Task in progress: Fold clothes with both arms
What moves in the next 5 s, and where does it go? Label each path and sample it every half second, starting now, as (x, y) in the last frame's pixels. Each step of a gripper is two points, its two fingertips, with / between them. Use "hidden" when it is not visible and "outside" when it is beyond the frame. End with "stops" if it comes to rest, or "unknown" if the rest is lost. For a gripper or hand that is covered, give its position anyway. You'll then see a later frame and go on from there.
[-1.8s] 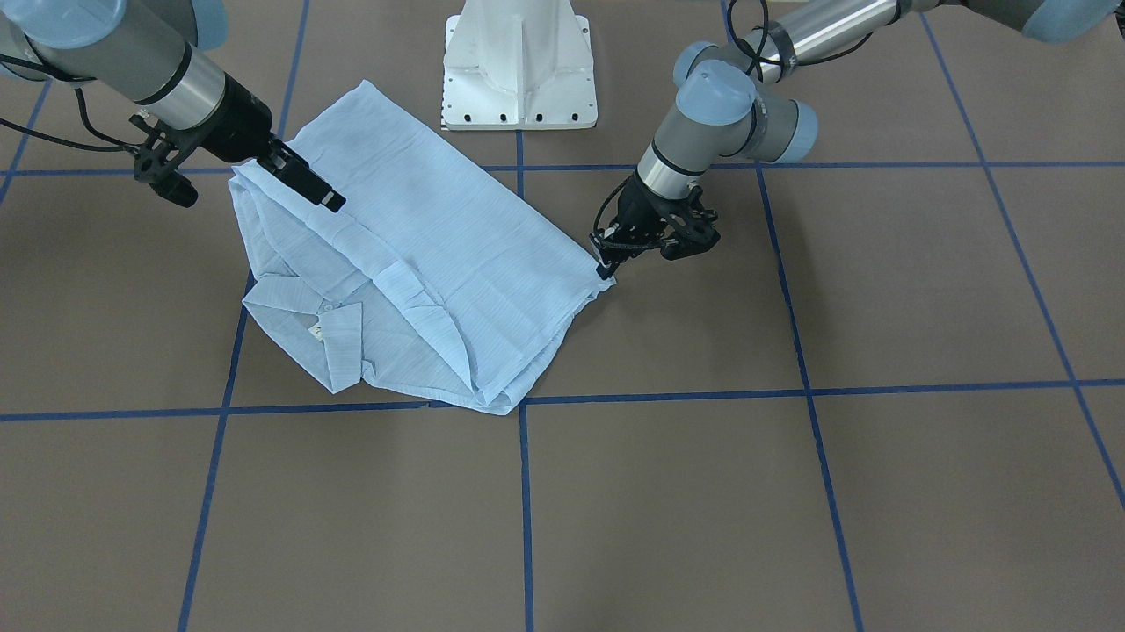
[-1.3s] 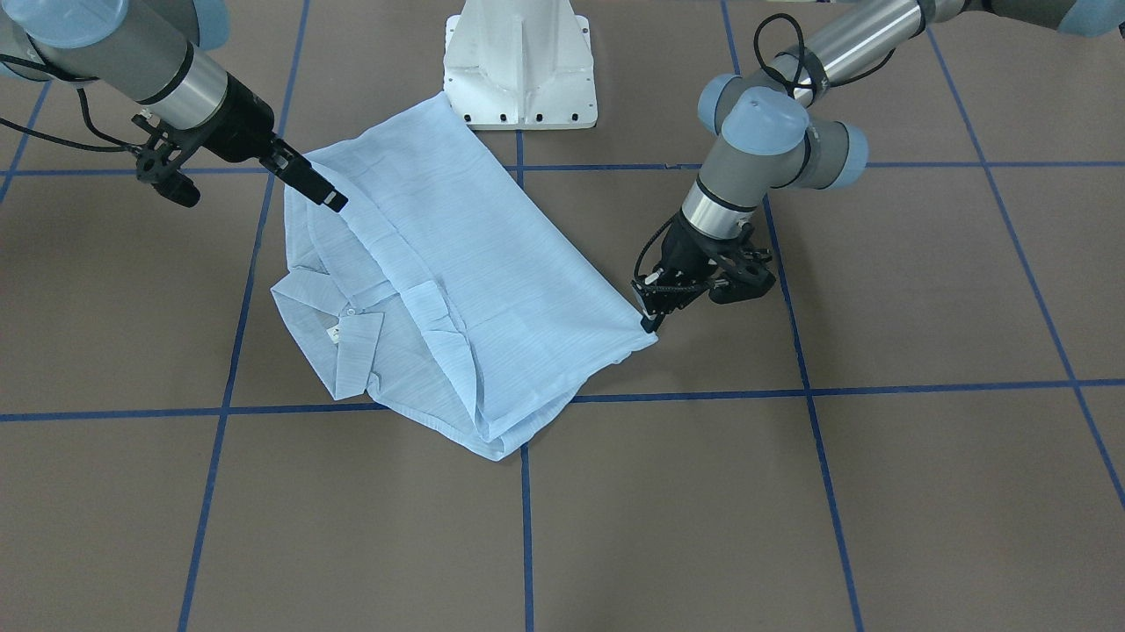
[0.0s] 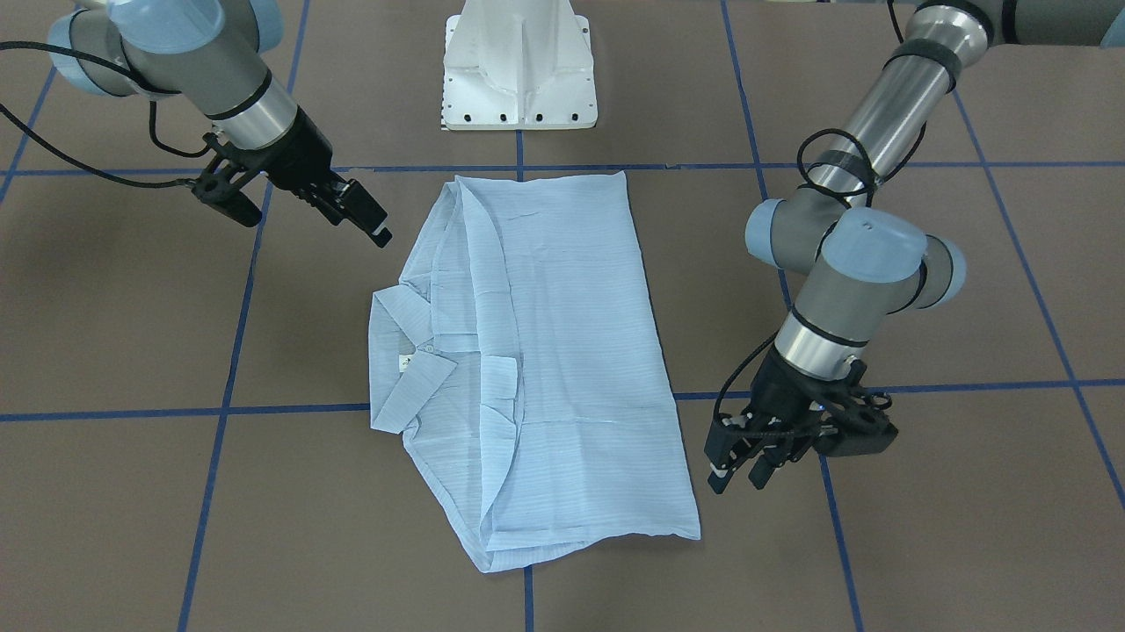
robot's left gripper: (753, 488)/(715, 492) (807, 414)/(770, 410) (835, 385)/(799, 380) (838, 380)/(802, 377) (837, 380)/(802, 377) (835, 381)/(800, 377) stops
robot's right gripper: (387, 243)/(345, 223) (462, 217)/(403, 221) (482, 200)/(427, 220) (494, 205)/(444, 225) (487, 213)/(439, 234) (442, 230)/(393, 251) (402, 224)/(351, 245) (437, 213)/(381, 225) (480, 190)/(429, 182) (477, 196)/(440, 178) (469, 209)/(437, 191)

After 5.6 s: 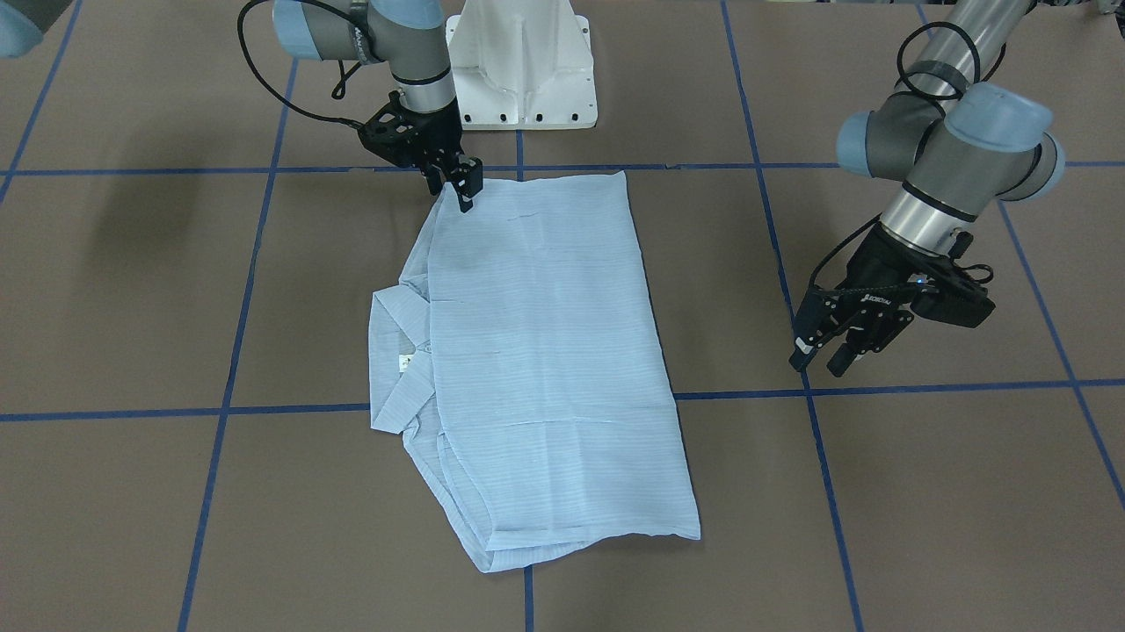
robot's left gripper: (831, 374)/(795, 369) (831, 374)/(796, 369) (831, 374)/(796, 369) (830, 373)/(795, 368) (817, 358)/(782, 355) (706, 280)/(681, 283) (641, 210)/(618, 218) (635, 188)/(612, 196) (630, 179)/(607, 187) (627, 175)/(604, 183) (617, 176)/(609, 180)
robot's right gripper: (467, 211)/(438, 195) (470, 212)/(442, 197) (469, 214)/(446, 201) (459, 208)/(458, 207) (458, 200)/(457, 199) (459, 189)/(458, 189) (461, 185)/(460, 184) stops

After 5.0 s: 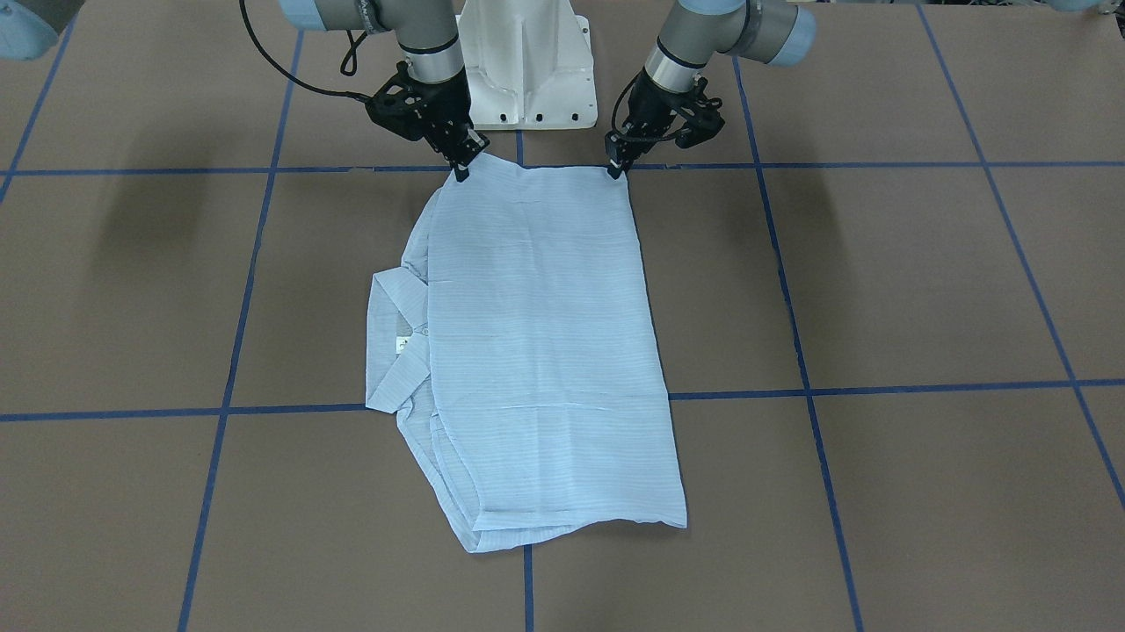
light blue shirt: (529, 356) (529, 352) (530, 351) (534, 372) (537, 393) (539, 411) (538, 419) (536, 427) stops
robot's left gripper: (617, 176)/(610, 179) (607, 163)/(607, 163) (608, 143)/(608, 143) (634, 240)/(634, 240) (657, 324)/(657, 324) (667, 416)/(667, 417) (681, 478)/(681, 479) (695, 501)/(679, 510) (718, 508)/(691, 523) (766, 457)/(737, 463) (888, 394)/(853, 387)
robot's right gripper: (463, 180)/(462, 180) (463, 176)/(463, 176) (464, 169)/(463, 169) (454, 221)/(453, 220) (472, 316)/(471, 316) (473, 409)/(472, 408) (465, 455)/(463, 454) (464, 477)/(463, 476) (466, 517)/(425, 492) (407, 527)/(346, 494) (206, 462)/(140, 446)

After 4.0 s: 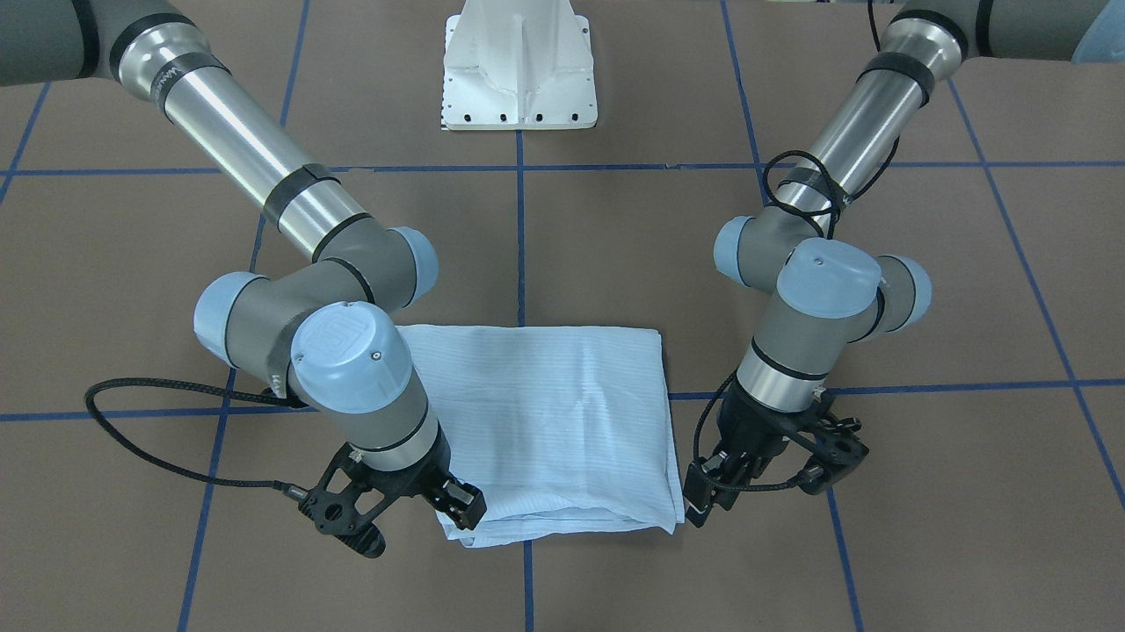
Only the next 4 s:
robot's left gripper: (720, 507)/(694, 522) (773, 450)/(744, 456) (904, 391)/(869, 383) (1098, 342)/(1055, 327) outside/(1118, 263) outside outside outside outside
robot's right gripper: (464, 520)/(420, 493) (394, 523)/(333, 492) (187, 456)/(120, 440) outside outside outside outside stops

